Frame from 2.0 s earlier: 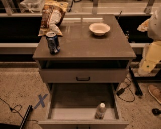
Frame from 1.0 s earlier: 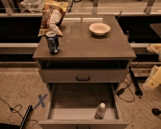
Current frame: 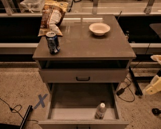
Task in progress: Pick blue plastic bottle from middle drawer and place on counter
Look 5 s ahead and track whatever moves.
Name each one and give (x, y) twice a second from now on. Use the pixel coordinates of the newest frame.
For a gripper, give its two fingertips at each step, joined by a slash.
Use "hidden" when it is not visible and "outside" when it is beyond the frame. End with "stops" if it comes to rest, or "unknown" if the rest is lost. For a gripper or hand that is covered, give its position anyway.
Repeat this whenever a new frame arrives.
robot gripper: (143, 92)/(151, 57) (137, 104)/(143, 72) (133, 111)/(138, 80) (129, 113)/(134, 82) (121, 120)/(125, 90) (114, 127)/(119, 96) (108, 128)/(113, 99) (103, 128)/(109, 99) (101, 128)/(108, 100) (99, 126)/(108, 99) (96, 124)/(108, 98)

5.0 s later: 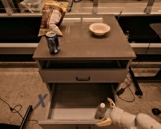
clear plastic water bottle: (101, 111) (101, 111) (101, 111) (99, 111) (93, 110) (85, 109) (82, 108) (84, 104) (86, 100) (87, 96) (87, 95)
robot gripper: (96, 124)/(108, 98) (95, 118)/(108, 97) (95, 115)/(104, 99) (95, 112)/(99, 101) (88, 113)/(91, 101) (80, 113)/(83, 99) (77, 112)/(79, 98) (80, 107)/(81, 94) (83, 103)/(82, 90) (84, 100)/(83, 86) (84, 98)/(83, 84)

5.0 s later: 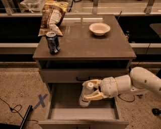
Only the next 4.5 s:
clear plastic water bottle: (87, 95) (87, 79) (89, 61) (92, 44) (97, 33) (100, 28) (101, 35) (100, 36) stops
robot gripper: (84, 98)/(83, 84) (86, 81)/(84, 68) (88, 61)/(86, 48) (91, 42)/(89, 31) (94, 30)/(95, 20) (97, 24)/(99, 15) (97, 31)/(99, 22) (97, 33)/(99, 22) (98, 36)/(101, 19) (99, 38)/(103, 17)

